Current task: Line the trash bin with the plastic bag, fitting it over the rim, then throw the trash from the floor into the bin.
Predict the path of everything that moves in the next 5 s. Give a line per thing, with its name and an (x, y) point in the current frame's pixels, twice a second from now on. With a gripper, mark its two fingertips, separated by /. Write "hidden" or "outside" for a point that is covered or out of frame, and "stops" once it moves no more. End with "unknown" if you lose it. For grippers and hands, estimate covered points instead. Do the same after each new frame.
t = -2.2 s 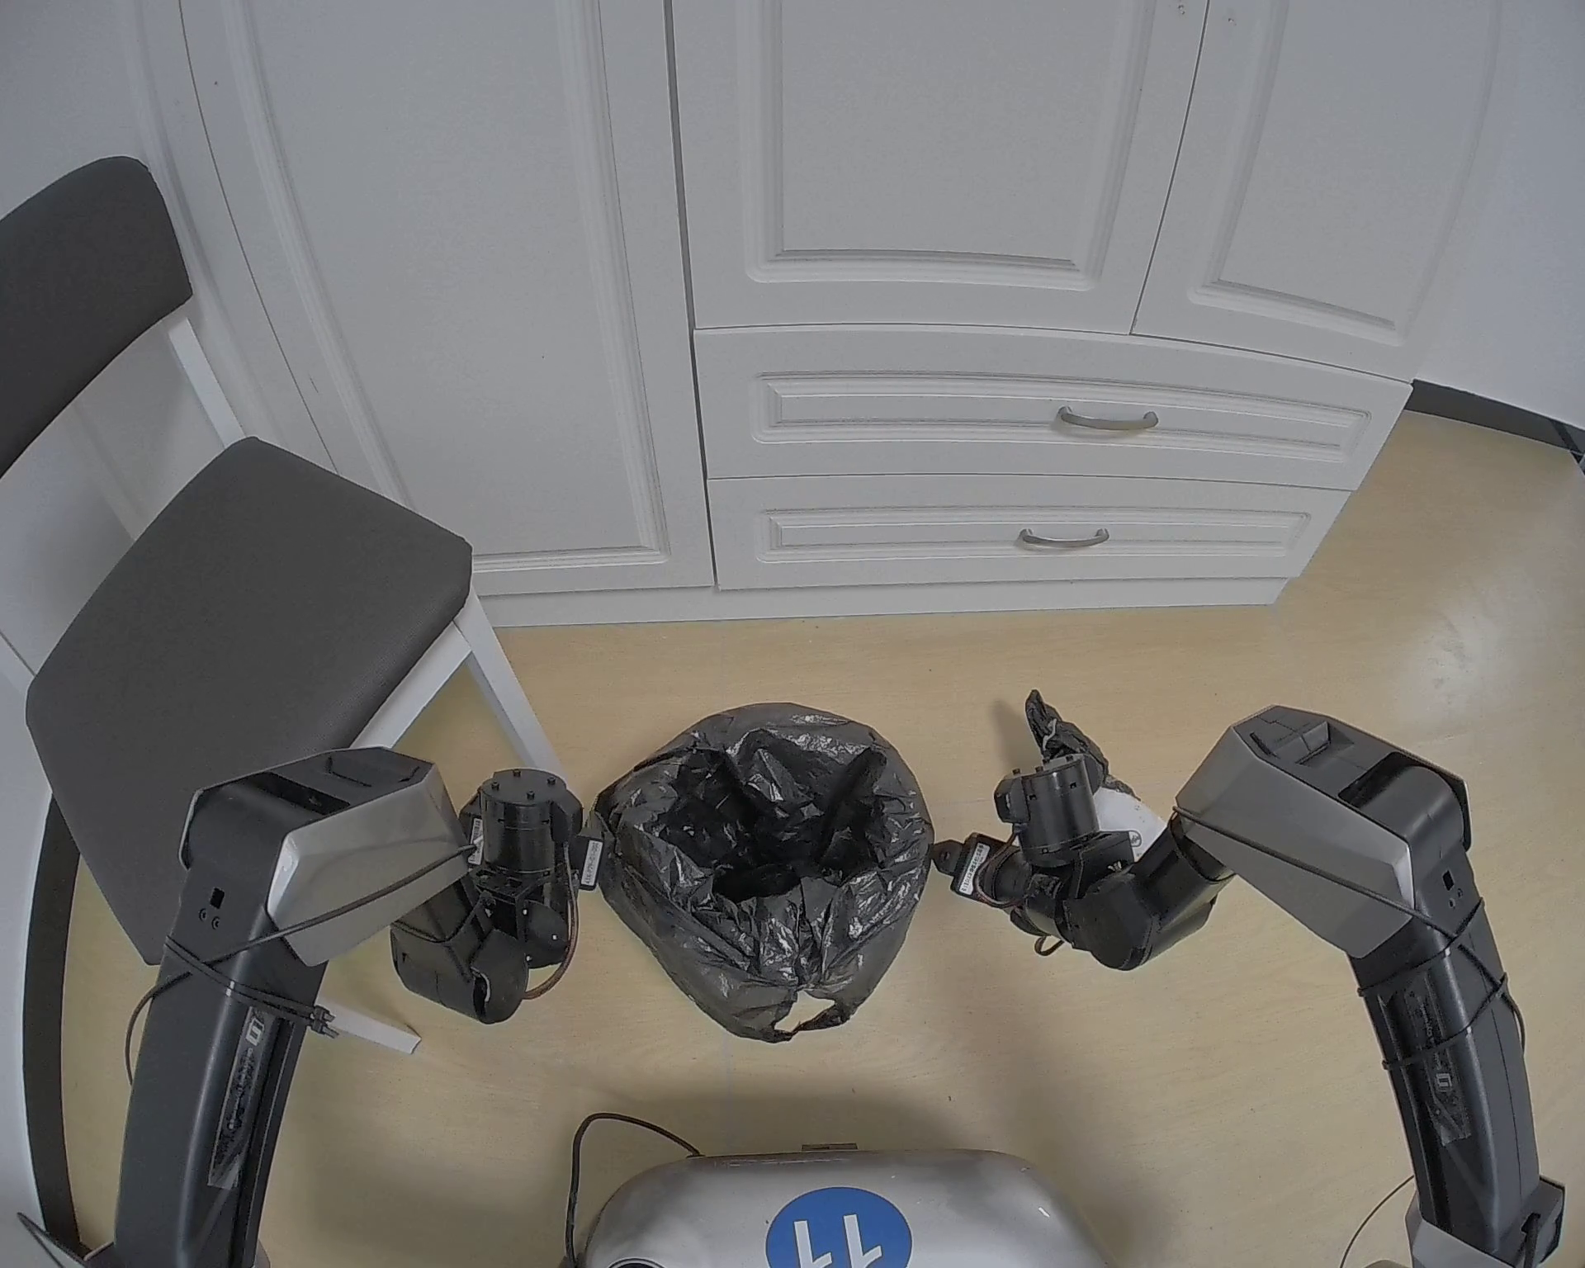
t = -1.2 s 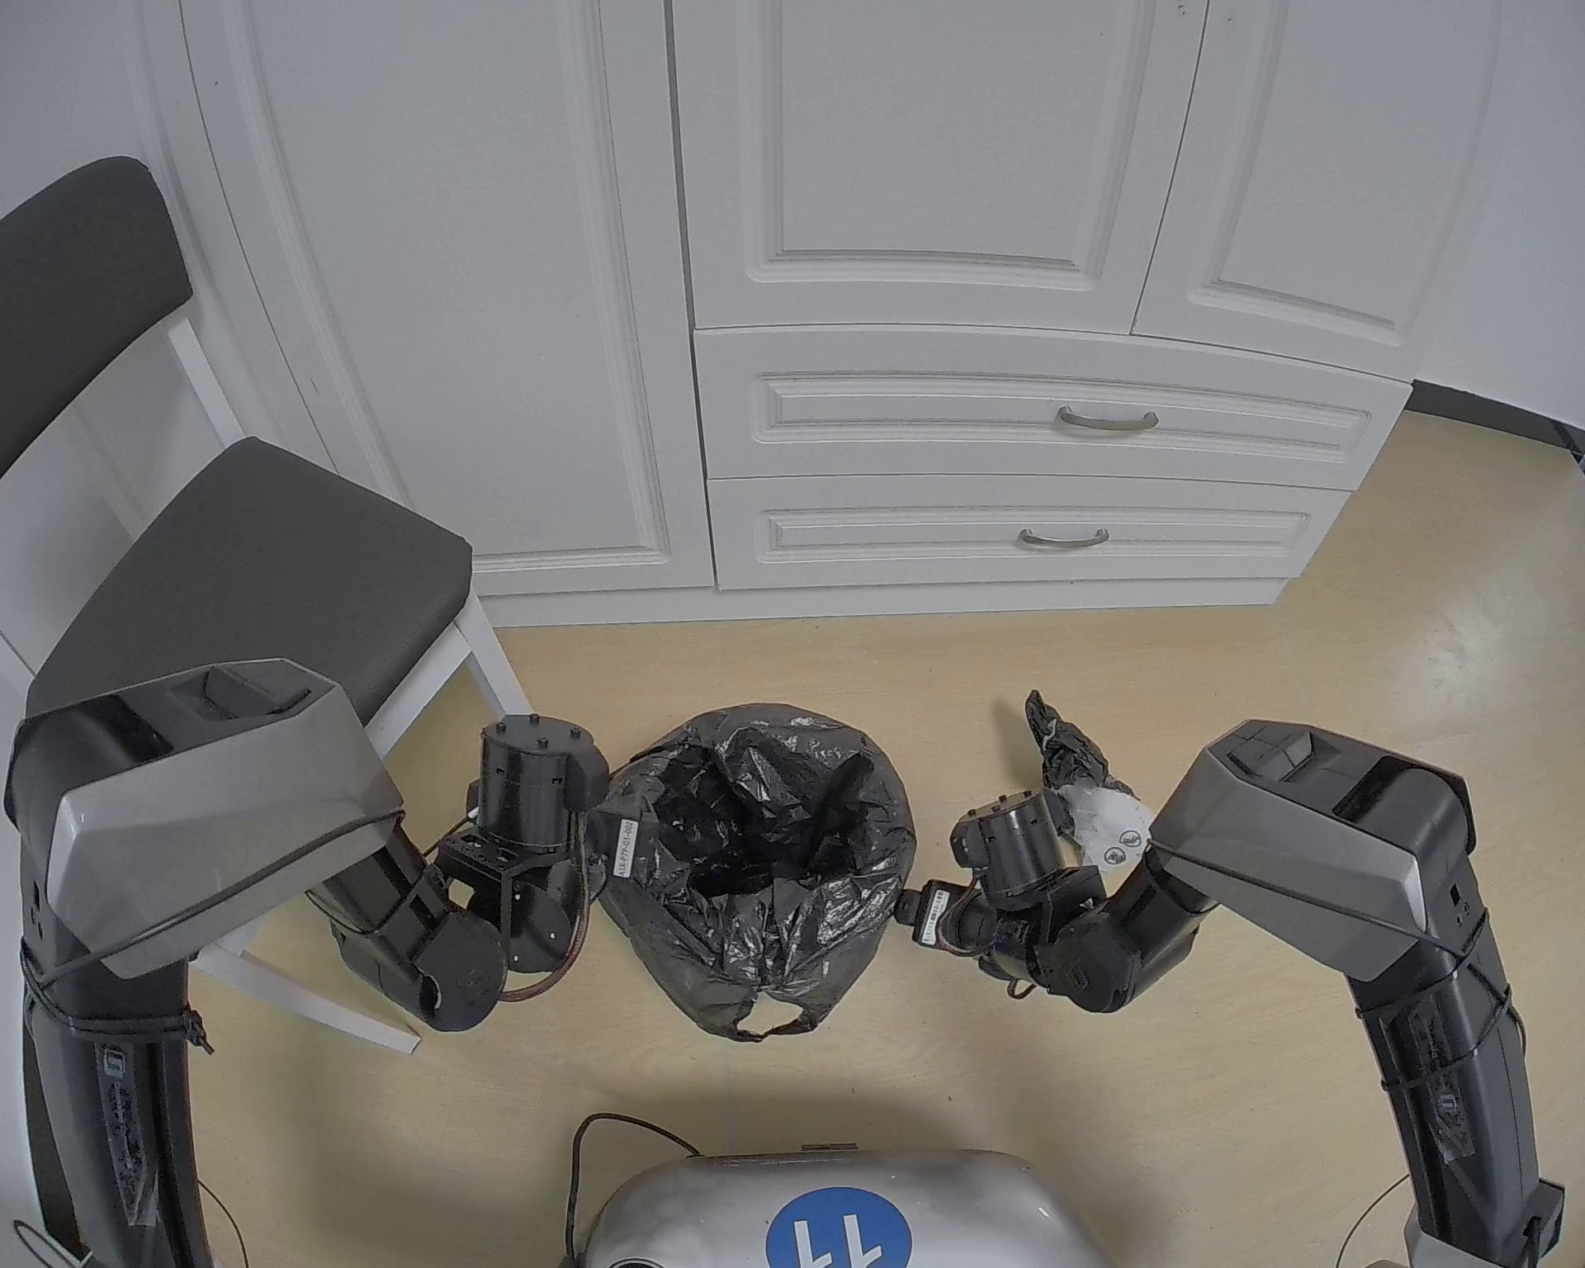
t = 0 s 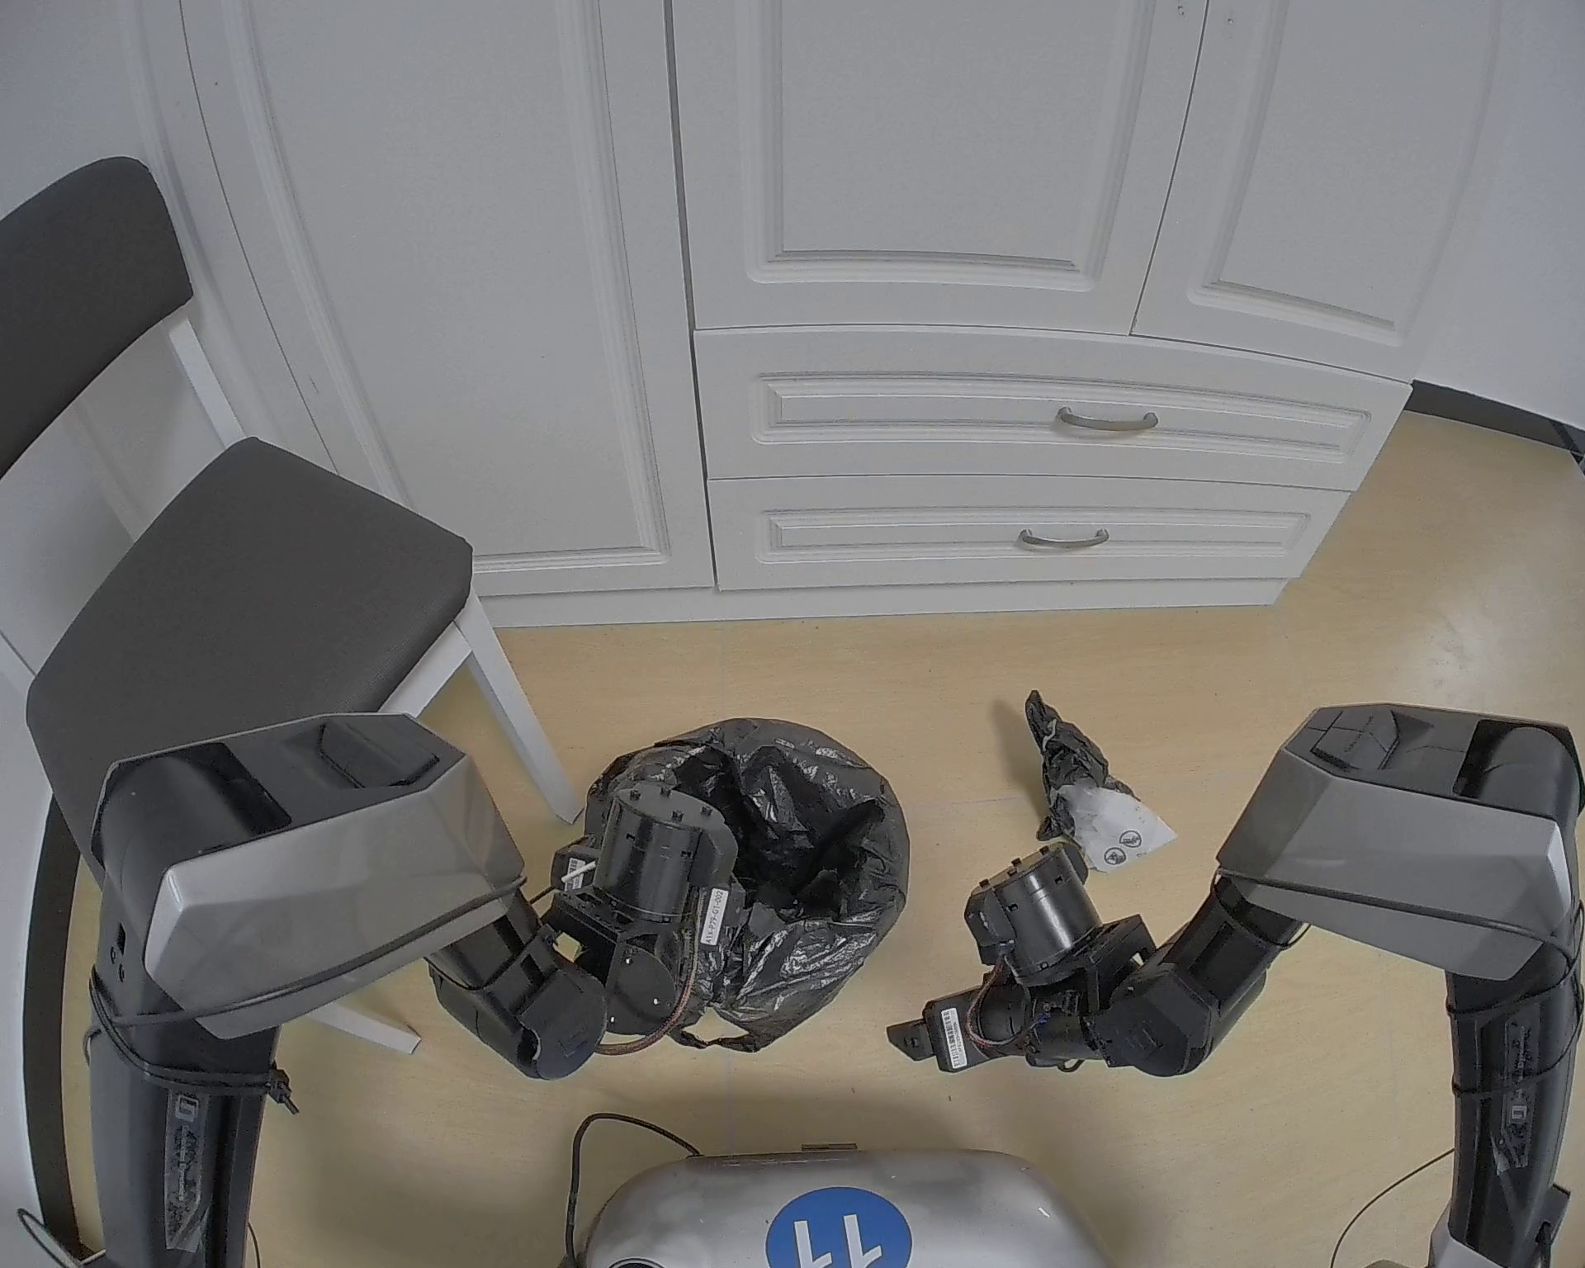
robot's left gripper: (594, 846)/(716, 873) (597, 824)/(711, 874) (599, 878)/(707, 934) (599, 853)/(707, 915) (622, 841)/(713, 911) (587, 867)/(676, 942) (569, 814)/(663, 885) (566, 792)/(665, 862) (543, 798)/(655, 856) stops
robot's right gripper: (897, 1031)/(1006, 996) (907, 1016)/(1009, 990) (914, 1010)/(1014, 986) (914, 1013)/(1014, 988) (915, 1013)/(1014, 988) (915, 1016)/(1015, 991) (918, 1009)/(1019, 984) (970, 950)/(1071, 921) (864, 821)/(974, 788) (829, 857)/(932, 827) (890, 834)/(991, 810)

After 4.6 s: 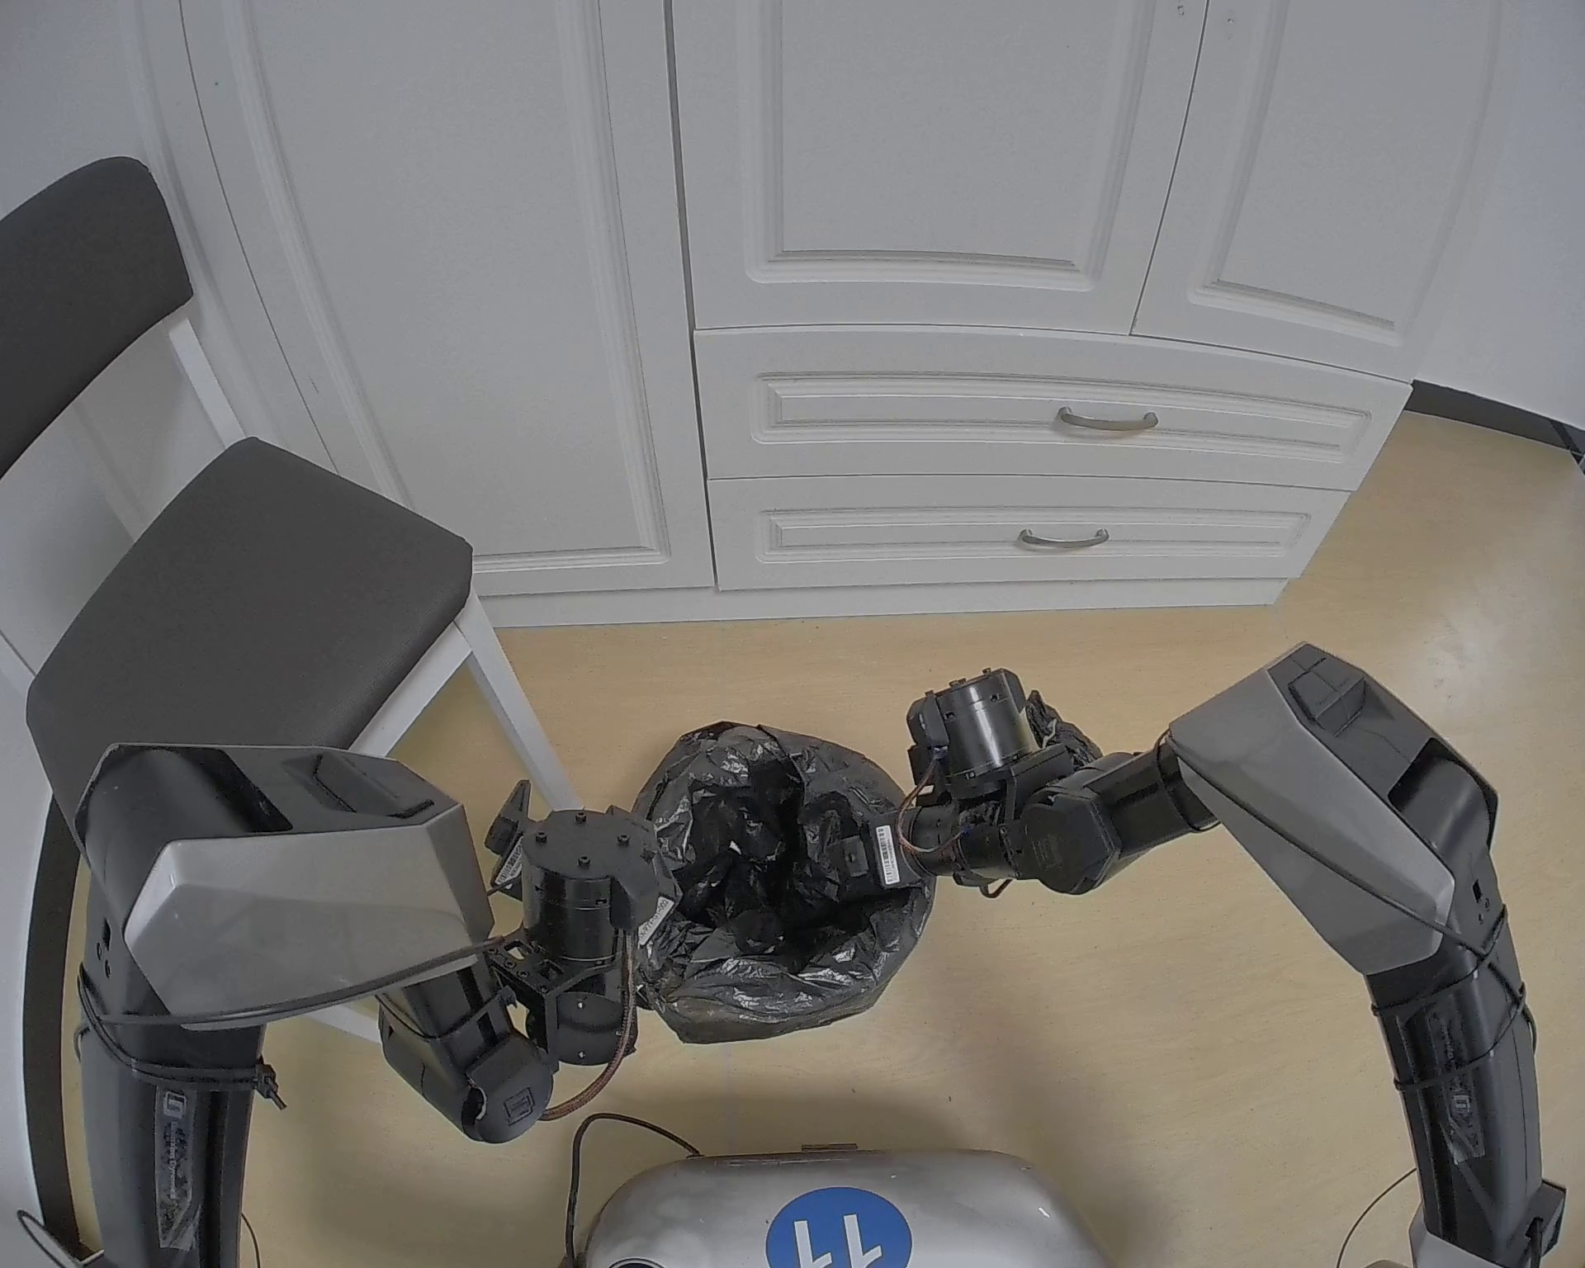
robot's left gripper: (527, 791)/(644, 847) (532, 797)/(648, 854) (525, 789)/(642, 844) (527, 784)/(645, 839) (522, 779)/(642, 833) (523, 774)/(644, 829) (524, 774)/(645, 827) (502, 781)/(625, 840) (449, 808)/(568, 875) (416, 819)/(535, 886) (392, 808)/(517, 869)
robot's right gripper: (837, 850)/(940, 824) (898, 829)/(1001, 806) (842, 851)/(948, 832) (828, 827)/(931, 826) (890, 798)/(990, 801) (843, 835)/(946, 833) (855, 833)/(955, 836) (849, 877)/(954, 869) (976, 797)/(1067, 800) (1048, 752)/(1125, 762) (1038, 756)/(1112, 761)

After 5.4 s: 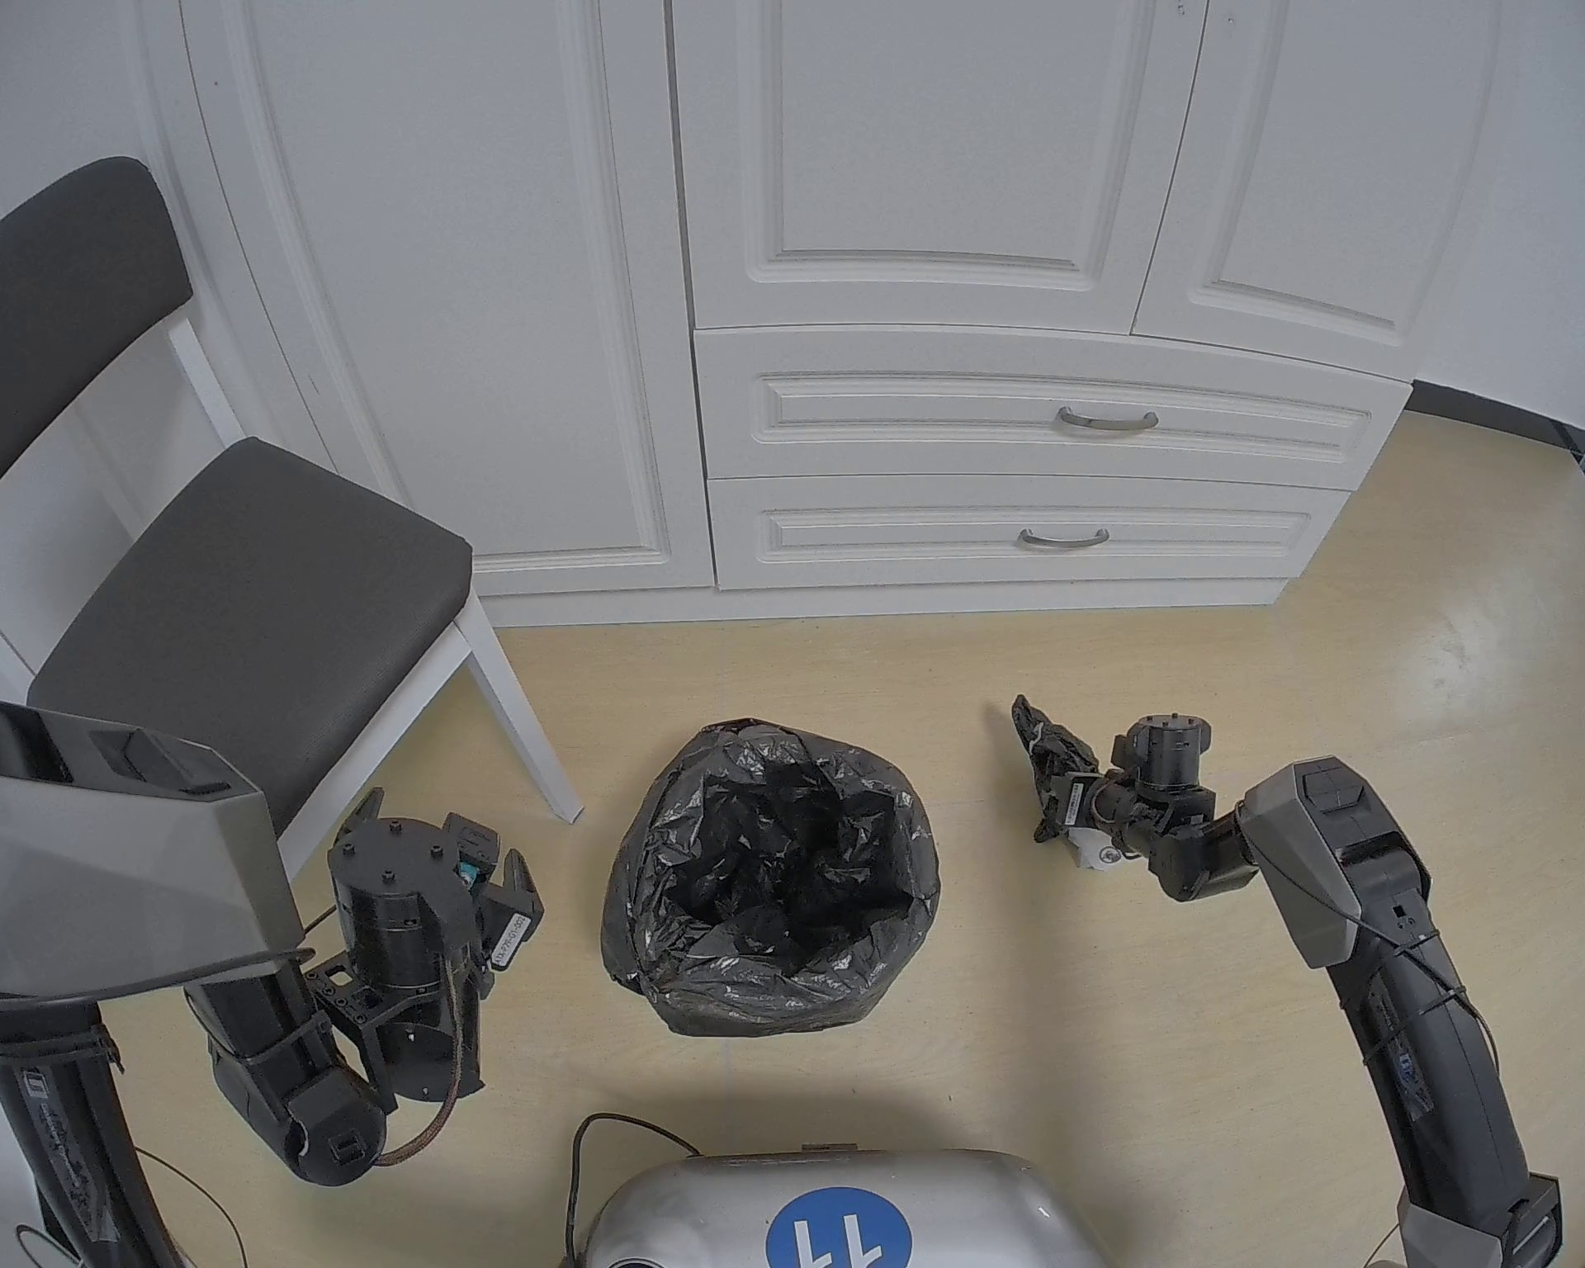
trash bin with black plastic liner bag: (773, 879) (773, 879) (773, 879) (773, 879) (773, 916) stops
robot's left gripper: (381, 800)/(509, 859) (369, 805)/(501, 859) (344, 826)/(480, 874) (356, 847)/(499, 893) (347, 853)/(491, 893) (347, 835)/(495, 875) (344, 823)/(493, 862) (337, 804)/(491, 844) (337, 800)/(492, 843) (343, 793)/(498, 837) (340, 786)/(497, 828)
robot's right gripper: (1057, 778)/(1087, 780) (1082, 745)/(1085, 745) (1099, 712)/(1103, 712) (1054, 710)/(1129, 720) (1042, 732)/(1118, 741) (1031, 795)/(1093, 796) (1076, 752)/(1080, 752) (1120, 708)/(1137, 710) (1063, 668)/(1148, 679) (1027, 783)/(1105, 790) (1021, 783)/(1096, 794)

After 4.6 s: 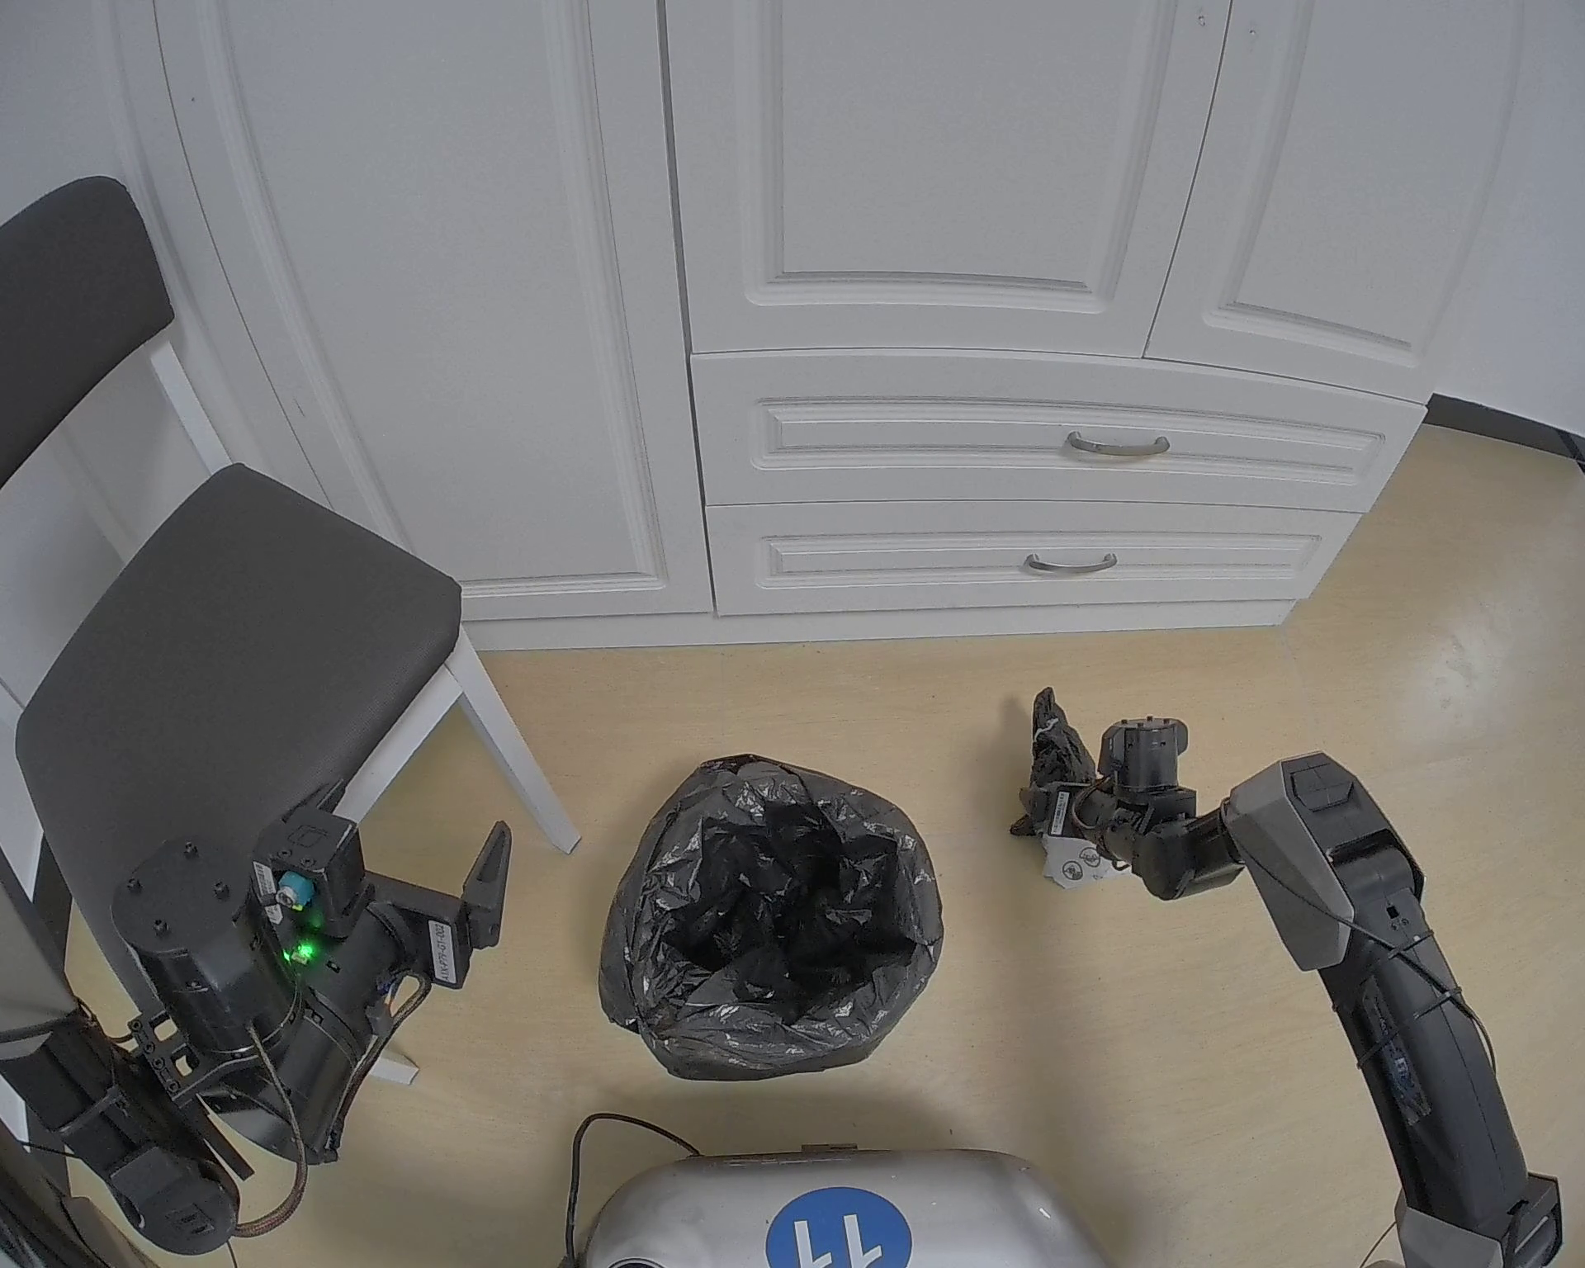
trash bin with black plastic liner bag: (773, 919) (773, 919) (773, 919) (773, 919) (773, 938) (773, 973) (773, 984) (773, 985) (773, 978) (773, 968) (773, 940)
crumpled black and white plastic trash: (1070, 797) (1067, 797) (1065, 797) (1063, 789) (1064, 802) (1068, 830) (1070, 831) (1070, 815) (1036, 784) (993, 748) (897, 795)
robot's left gripper: (342, 791)/(498, 835) (340, 785)/(497, 827) (340, 784)/(497, 826) (331, 774)/(489, 817) (338, 776)/(494, 833) (332, 778)/(487, 833) (335, 777)/(490, 832) (331, 776)/(487, 831) (328, 771)/(484, 827) (316, 755)/(476, 811) (277, 717)/(435, 764)
robot's right gripper: (1026, 792)/(1104, 798) (1026, 779)/(1092, 788) (1066, 775)/(1070, 776) (1075, 726)/(1079, 727) (1076, 722)/(1080, 723) (1040, 740)/(1108, 750) (1031, 800)/(1109, 804) (1081, 799)/(1087, 799) (1093, 742)/(1099, 744) (1017, 697)/(1024, 698) (862, 724)/(871, 723)

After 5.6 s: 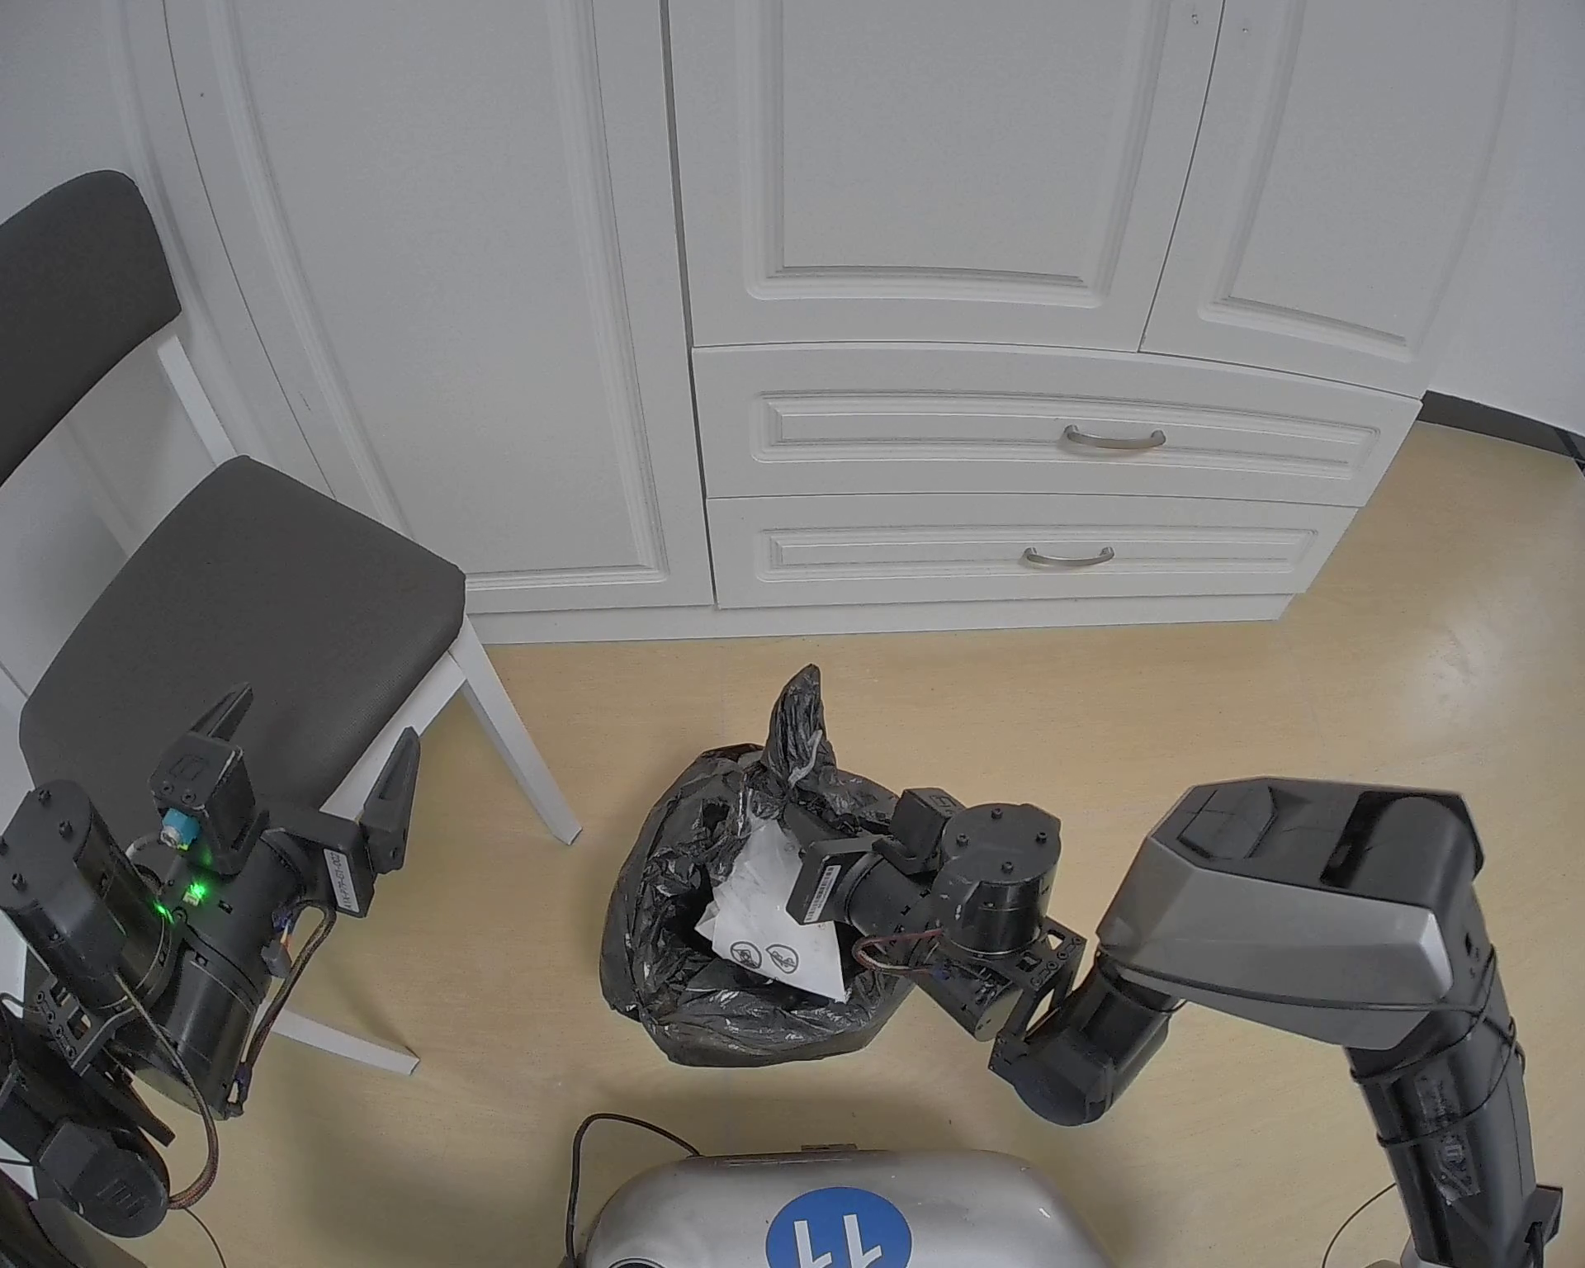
crumpled black and white plastic trash: (783, 852) (792, 875) (795, 887) (793, 885) (789, 898) stops
robot's left gripper: (250, 699)/(407, 742) (248, 694)/(405, 736) (246, 692)/(404, 734) (249, 698)/(407, 743) (248, 695)/(407, 740) (249, 695)/(407, 740) (151, 663)/(299, 706) (72, 633)/(213, 661) outside/(131, 647) outside/(49, 673) outside
robot's right gripper: (791, 806)/(799, 806) (800, 847)/(808, 847) (807, 831)/(815, 830) (789, 861)/(797, 859) (745, 883)/(845, 861) (755, 858)/(865, 831) (781, 798)/(897, 778) (833, 738)/(956, 726) (944, 744)/(1073, 734) (1151, 750)/(1270, 742) (1463, 691)/(1534, 706)

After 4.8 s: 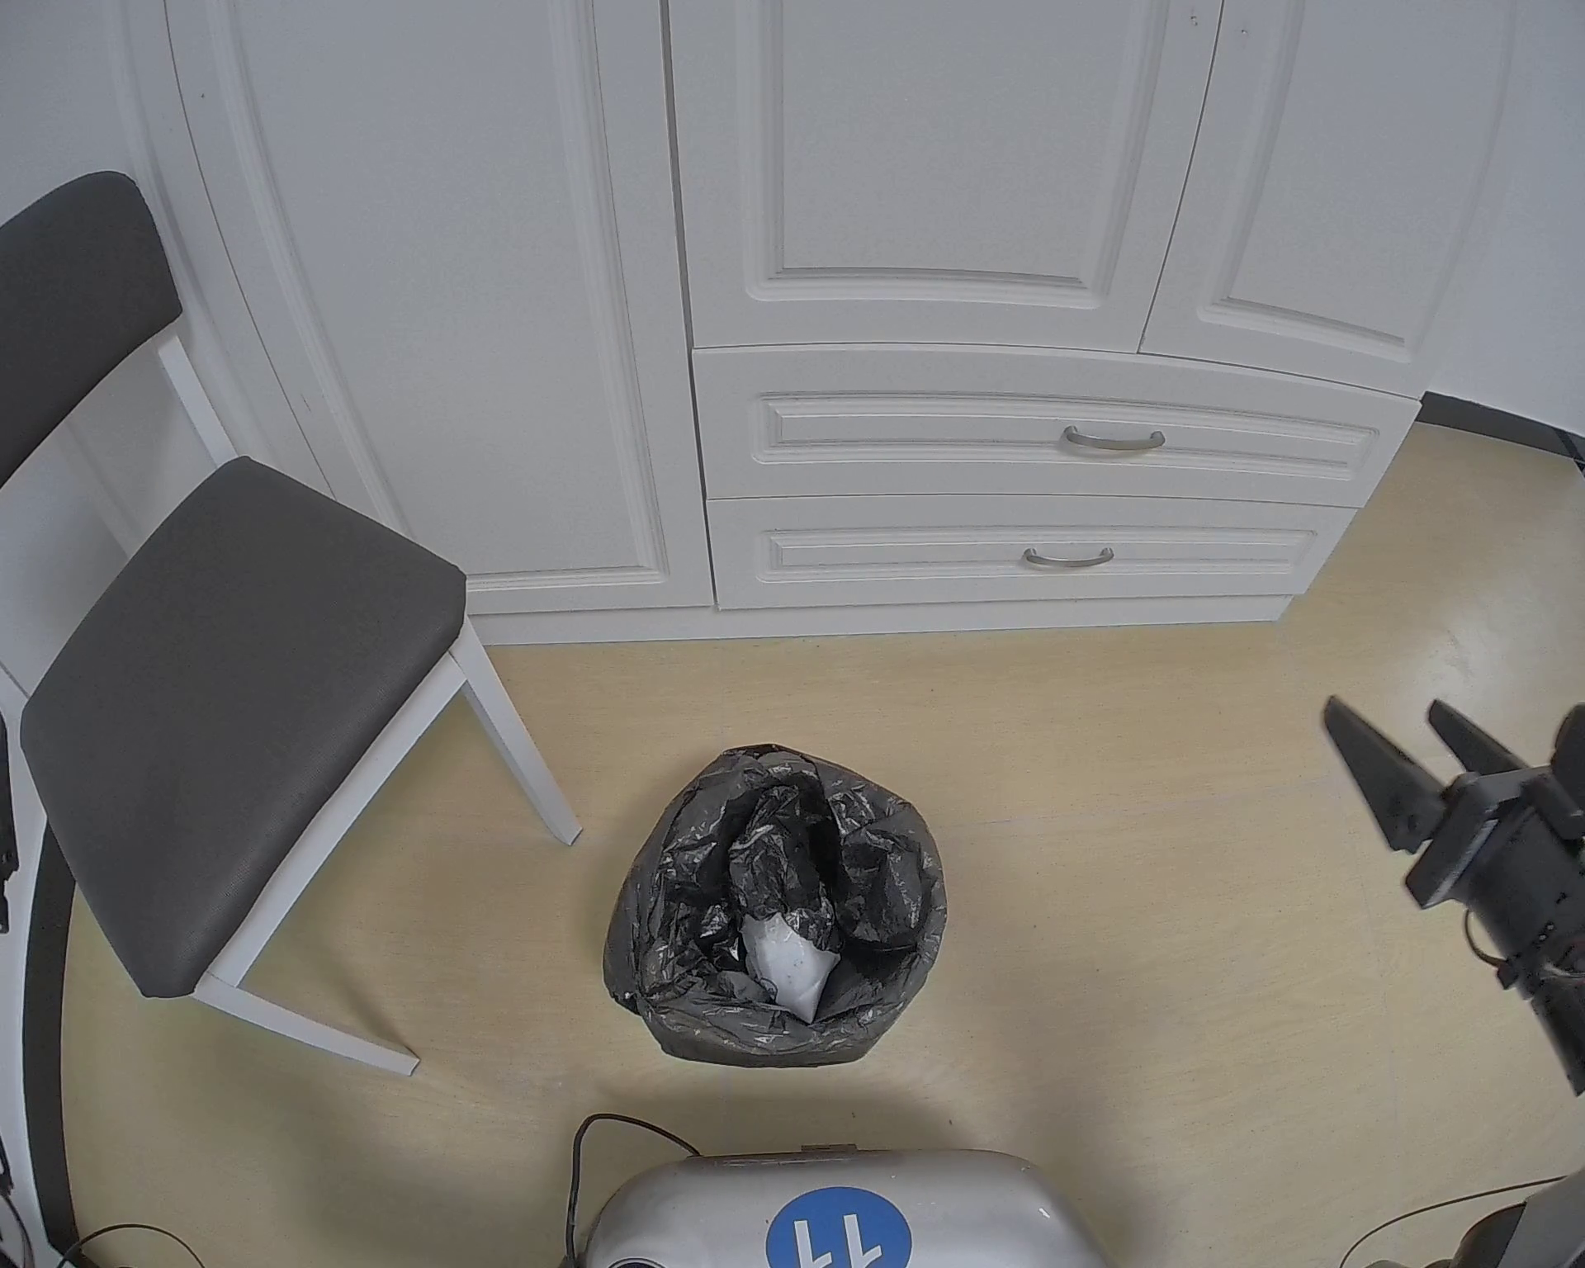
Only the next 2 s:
robot's left gripper: outside outside outside outside outside/(90, 1045)
robot's right gripper: (1336, 705)/(1434, 709) outside outside (1572, 993)/outside (1471, 1084)/(1557, 1024)

